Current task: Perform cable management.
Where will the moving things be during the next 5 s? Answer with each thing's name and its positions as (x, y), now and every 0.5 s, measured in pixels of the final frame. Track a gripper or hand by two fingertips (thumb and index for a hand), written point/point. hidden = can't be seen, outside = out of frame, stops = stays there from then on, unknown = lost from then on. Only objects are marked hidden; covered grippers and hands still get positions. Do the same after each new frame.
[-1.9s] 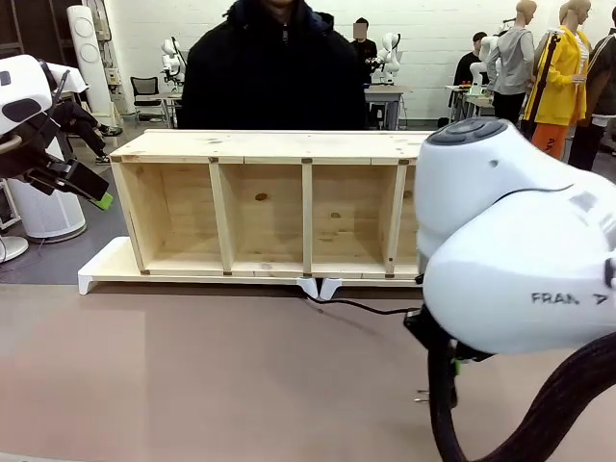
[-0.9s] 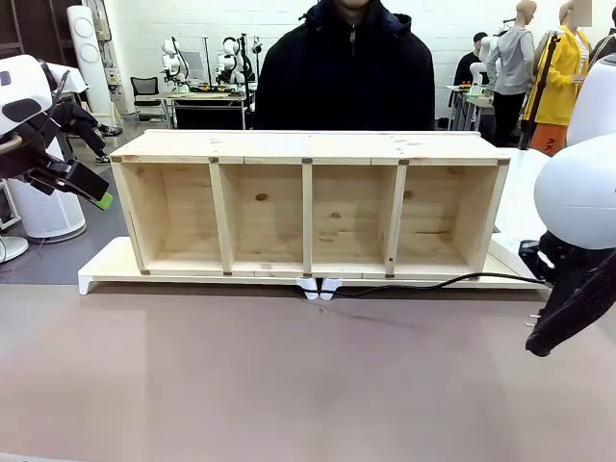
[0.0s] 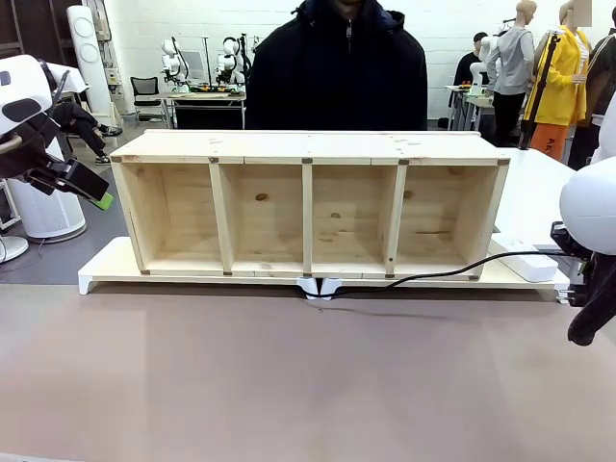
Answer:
black power cable with plug: (462, 270) (462, 272) (462, 256) (460, 241) (456, 237) (454, 239) (454, 244) stops
robot's right gripper: (591, 270)/(586, 269) (592, 273)/(587, 272) (591, 246)/(586, 246) (583, 211)/(578, 211) (569, 188)/(565, 188) (554, 186)/(551, 186) stops

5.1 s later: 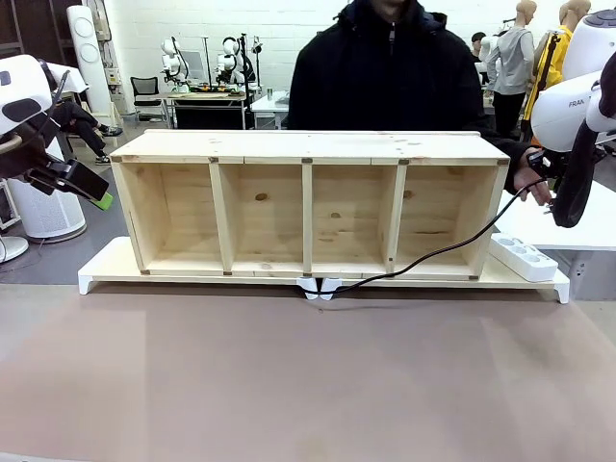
black power cable with plug: (453, 246) (454, 246) (456, 249) (460, 263) (460, 269) (459, 268) (460, 273) (462, 278) (468, 279) (515, 323) (534, 346)
human hand: (547, 181)/(550, 203) (547, 183)/(537, 193) (547, 185)/(533, 194) (543, 195)/(529, 204) (548, 213)/(530, 217) (555, 220)/(538, 219) (568, 221)/(558, 231) (581, 222)/(577, 243) (608, 210)/(600, 234) outside outside
robot's right gripper: (557, 186)/(553, 187) (558, 187)/(554, 187) (565, 186)/(549, 188) (578, 183)/(539, 187) stops

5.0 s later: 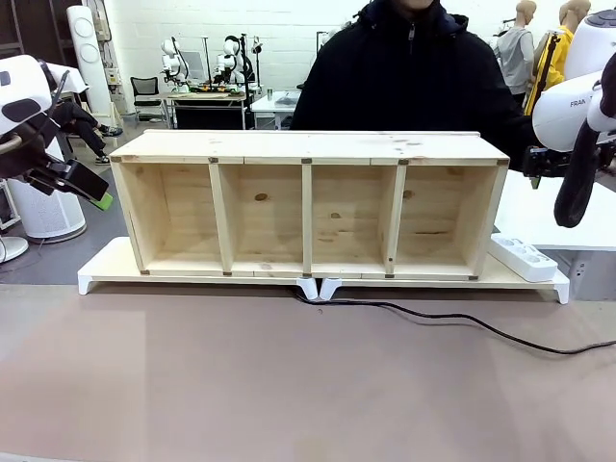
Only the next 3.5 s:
black power cable with plug: (534, 346) (549, 337) stops
human hand: outside (537, 231)/(555, 238) (536, 253)/(548, 246) (536, 256)/(545, 247) (536, 258)/(544, 248) (533, 256)/(546, 250) (529, 251)/(548, 253) (527, 253)/(548, 255)

